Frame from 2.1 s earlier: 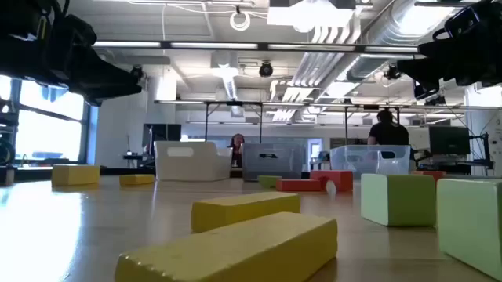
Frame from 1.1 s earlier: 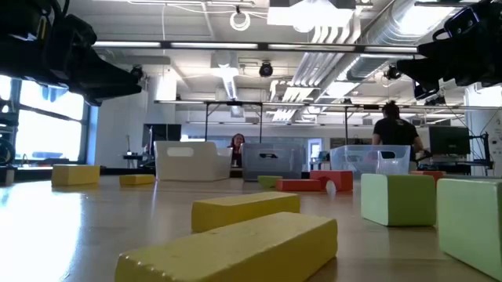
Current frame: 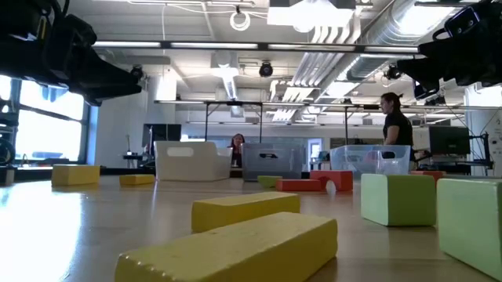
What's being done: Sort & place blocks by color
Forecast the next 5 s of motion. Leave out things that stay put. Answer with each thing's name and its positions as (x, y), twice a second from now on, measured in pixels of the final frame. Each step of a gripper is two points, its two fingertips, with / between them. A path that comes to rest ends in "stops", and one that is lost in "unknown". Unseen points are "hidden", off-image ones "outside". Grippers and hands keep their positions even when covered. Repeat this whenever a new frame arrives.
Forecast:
robot's right gripper: (416, 53)/(399, 66) (416, 54)/(399, 66) (416, 54)/(399, 66) (416, 54)/(399, 66) (416, 54)/(399, 66) (416, 54)/(399, 66) (416, 54)/(399, 66) (416, 54)/(399, 66) (416, 53)/(399, 67) (415, 24)/(398, 41) outside/(405, 3)

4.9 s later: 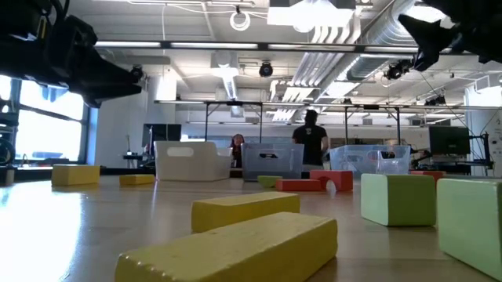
robot's left gripper: (141, 89)/(139, 81) (141, 90)/(139, 80) (141, 90)/(139, 80) (139, 100)/(137, 90) stops
robot's right gripper: outside/(400, 16) outside outside (353, 23)/(354, 39) (337, 62)/(341, 75) (331, 106)/(338, 117) (331, 137)/(340, 147) (311, 123)/(319, 133) (313, 137)/(322, 143) (321, 167)/(331, 170) (320, 166)/(331, 169)

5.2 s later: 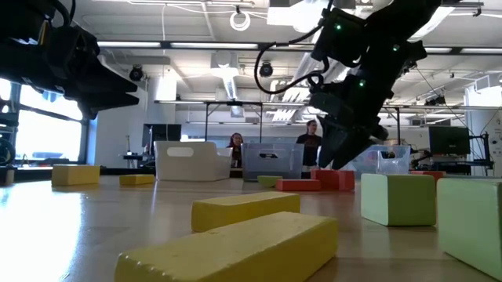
red arch block: (333, 180) (337, 180) (341, 179) (343, 156) (345, 120) (354, 111) (363, 125) (367, 142) (369, 156) (367, 157) (361, 174)
robot's left gripper: (139, 101)/(138, 91) (139, 101)/(138, 91) (139, 101)/(138, 91) (139, 100)/(138, 91) (139, 101)/(138, 91) (139, 101)/(138, 91) (139, 101)/(138, 91) (139, 100)/(138, 91) (139, 100)/(138, 91) (139, 100)/(138, 91) (140, 89)/(137, 78)
robot's right gripper: (322, 167)/(333, 169) (332, 184)/(343, 184) (338, 188)/(341, 188) (339, 163)/(339, 163) (339, 120)/(340, 120) (352, 115)/(352, 115) (363, 125)/(363, 125) (364, 150)/(364, 150) (368, 161)/(369, 161) (366, 163)/(368, 163) (361, 156)/(366, 156)

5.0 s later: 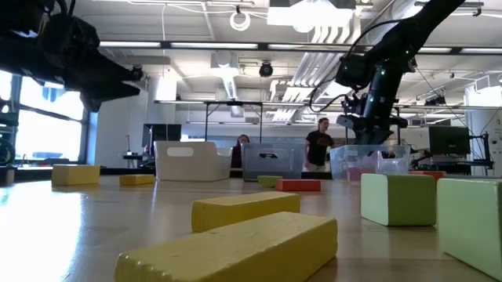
yellow rectangular block: (76, 175) (76, 175) (76, 175) (76, 175) (76, 175) (76, 175) (76, 175) (75, 175) (71, 174) (82, 167) (120, 133)
robot's left gripper: (140, 89)/(137, 78) (135, 83)/(136, 74) (142, 82)/(148, 69) (118, 118)/(130, 109) (101, 139)/(116, 133) (89, 154)/(106, 151) (82, 164)/(99, 163) (73, 175)/(88, 178) (79, 177)/(82, 177) (92, 167)/(92, 167) (126, 135)/(126, 135)
robot's right gripper: (361, 156)/(366, 156) (351, 132)/(356, 132) (346, 126)/(351, 127) (346, 126)/(351, 127) (346, 126)/(351, 127) (346, 126)/(351, 127) (347, 127)/(352, 127) (348, 127)/(353, 128) (348, 127)/(353, 128) (336, 120)/(340, 121) (329, 113)/(333, 116)

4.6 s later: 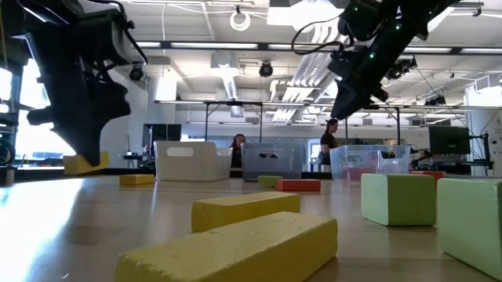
yellow rectangular block: (86, 163) (129, 126) (159, 102) (179, 93) (182, 108) (185, 123) (186, 139) hidden hidden hidden hidden
robot's left gripper: (96, 162)/(96, 162) (140, 123)/(140, 123) (180, 86)/(180, 86) (183, 95)/(183, 95) (181, 111)/(181, 111) (191, 118)/(191, 118) (191, 142)/(192, 142) (188, 146)/(192, 146) (199, 134)/(207, 133) (215, 119)/(221, 116) (214, 120)/(220, 117)
robot's right gripper: (333, 118)/(337, 119) (330, 112)/(333, 115) (351, 111)/(353, 116) (379, 109)/(378, 115) (413, 116)/(411, 122) (421, 116)/(419, 123) (422, 117)/(420, 123) (430, 115)/(427, 122) (477, 112)/(469, 120) outside outside

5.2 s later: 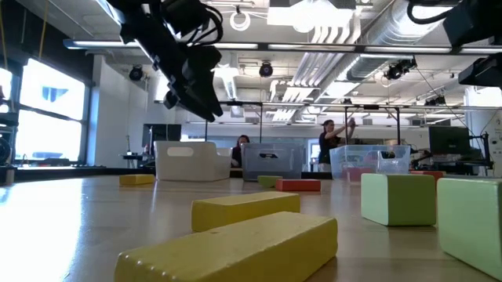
green rectangular block: hidden hidden hidden hidden (499, 167) (440, 156) (368, 145) (323, 133) (291, 113) (280, 92) (280, 102)
robot's right gripper: outside outside outside outside outside (439, 170)/(438, 170) (360, 158)/(360, 158) (317, 145)/(317, 145) (286, 122)/(286, 122) (276, 97)/(276, 97) (276, 108)/(276, 108)

